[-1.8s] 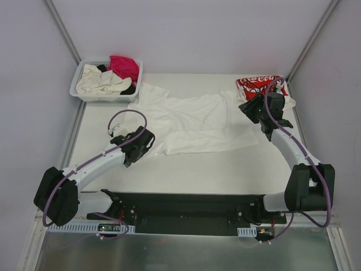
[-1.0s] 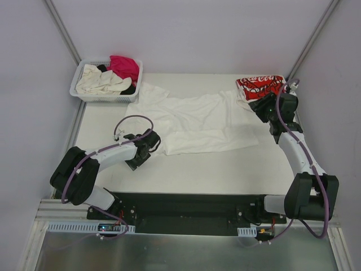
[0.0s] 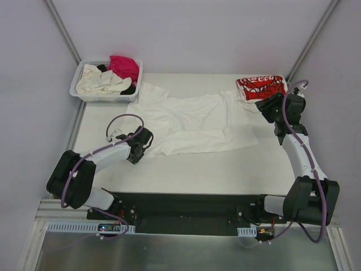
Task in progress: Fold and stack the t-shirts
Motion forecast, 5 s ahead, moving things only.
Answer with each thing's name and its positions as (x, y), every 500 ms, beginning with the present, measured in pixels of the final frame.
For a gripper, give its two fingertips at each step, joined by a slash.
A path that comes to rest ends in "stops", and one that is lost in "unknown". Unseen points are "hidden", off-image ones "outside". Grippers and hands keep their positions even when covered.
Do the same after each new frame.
plain white t-shirt: (186, 124) (180, 127) (175, 131) (174, 132) (174, 132) (174, 132) (174, 132) (174, 132) (174, 132) (177, 135) (184, 141)
robot's left gripper: (135, 159)/(135, 158) (125, 165)/(126, 165) (116, 166)/(117, 165) (110, 171)/(119, 160) (107, 157)/(118, 145) (106, 152)/(117, 141) (105, 151)/(115, 140) (104, 151)/(114, 140) (103, 151)/(113, 140) (101, 146)/(112, 135) (97, 142)/(108, 132)
robot's right gripper: (257, 103)/(262, 108) (257, 102)/(261, 108) (257, 104)/(262, 110) (256, 109)/(260, 115) (243, 138)/(251, 148) (244, 148)/(252, 157) (241, 149)/(249, 158) (240, 146)/(245, 152) (243, 150)/(243, 151) (246, 156)/(246, 156) (256, 166)/(256, 166)

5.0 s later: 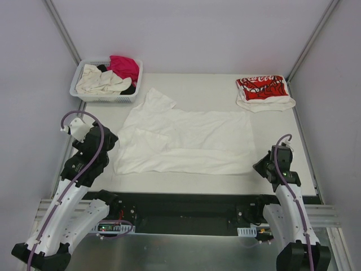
robot's left gripper: (96, 142)/(108, 132) (95, 141)/(107, 130) (94, 140)/(106, 129) (107, 130)/(120, 121) (122, 113)/(135, 107) (140, 95)/(152, 92) (154, 76)/(163, 75) (151, 79)/(160, 80) (148, 82)/(159, 83) (146, 96)/(157, 94) (148, 96)/(159, 94)
robot's right gripper: (256, 166)/(256, 166) (256, 169)/(258, 170) (258, 160)/(269, 169) (255, 140)/(262, 148) (255, 122)/(261, 129) (253, 114)/(258, 122) (254, 113)/(259, 120) (255, 112)/(261, 119) (258, 111)/(262, 118) (260, 111)/(264, 118) (262, 109)/(265, 117)

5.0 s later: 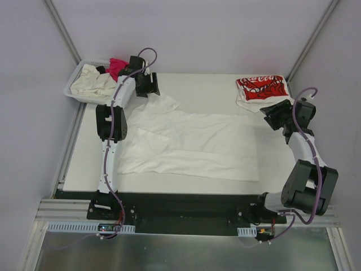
robot's left gripper: (148, 96)/(159, 93) (149, 88)/(158, 86) (149, 95)/(158, 97) (148, 90)/(157, 95) (149, 91)/(156, 94) (148, 93)/(154, 96) (151, 94)/(153, 95) (157, 94)/(158, 94) (157, 93)/(157, 93) (156, 88)/(157, 88) (158, 86)/(158, 86)
robot's right gripper: (262, 109)/(265, 117) (265, 105)/(268, 113) (268, 103)/(271, 111) (270, 101)/(273, 108) (271, 99)/(274, 106) (271, 99)/(274, 106) (272, 100)/(274, 105) (266, 105)/(268, 111) (262, 105)/(265, 112) (255, 108)/(258, 116) (252, 112)/(255, 120)

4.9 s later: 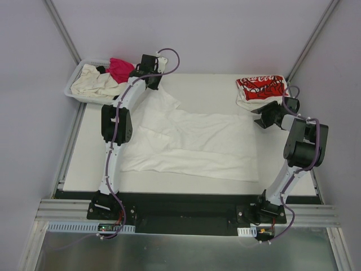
robot's left gripper: (157, 86)/(158, 86) (157, 88)/(158, 88) (156, 88)/(157, 88) (156, 88)/(157, 88) (156, 87)/(156, 88) (155, 86)/(155, 86) (154, 86)/(154, 86) (152, 84)/(152, 85) (150, 84)/(150, 85) (148, 83)/(148, 84) (146, 85)/(146, 85)
robot's right gripper: (253, 112)/(255, 120) (251, 111)/(253, 117) (251, 113)/(252, 115) (251, 116)/(251, 116) (254, 116)/(254, 116) (254, 116)/(254, 116) (255, 116)/(255, 116) (262, 113)/(262, 113) stops

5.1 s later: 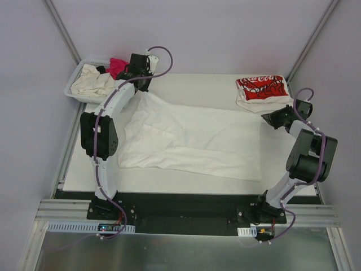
plain white t-shirt: (190, 138) (190, 139) (190, 141) (190, 143) (191, 147) (191, 148) stops
robot's left gripper: (145, 86)/(145, 86) (143, 88)/(143, 88) (142, 93)/(142, 94) (141, 100)/(141, 100) (143, 105)/(143, 105) (143, 109)/(144, 109) (141, 113)/(142, 113) (141, 119)/(141, 119) (140, 124)/(140, 124) (138, 130)/(139, 130) (136, 138)/(136, 138)
robot's right gripper: (263, 116)/(263, 116) (265, 118)/(265, 118) (267, 120)/(267, 120) (266, 123)/(266, 123) (264, 130)/(264, 130) (264, 133)/(264, 133) (264, 137)/(264, 137) (262, 140)/(262, 140) (260, 146)/(260, 146) (260, 149)/(260, 149) (261, 155)/(261, 155)

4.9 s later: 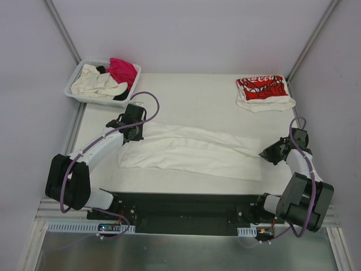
plain white t-shirt: (191, 151) (191, 151) (191, 151) (191, 151) (191, 151) (191, 149) (194, 146) (197, 145) stops
robot's left gripper: (137, 136)/(137, 136) (133, 142)/(134, 142) (124, 140)/(140, 140) (125, 127)/(141, 125) (129, 125)/(145, 122) (127, 127)/(143, 124) (125, 125)/(140, 122) (129, 126)/(144, 124) (137, 126)/(152, 125) (140, 123)/(155, 122) (139, 123)/(154, 122)
robot's right gripper: (261, 154)/(261, 154) (262, 158)/(263, 159) (265, 156)/(266, 157) (257, 145)/(257, 145) (237, 145)/(237, 146) (242, 146)/(242, 146) (246, 136)/(246, 137) (234, 121)/(235, 122) (188, 120)/(189, 121) (165, 125)/(167, 126) (166, 127)/(169, 128)

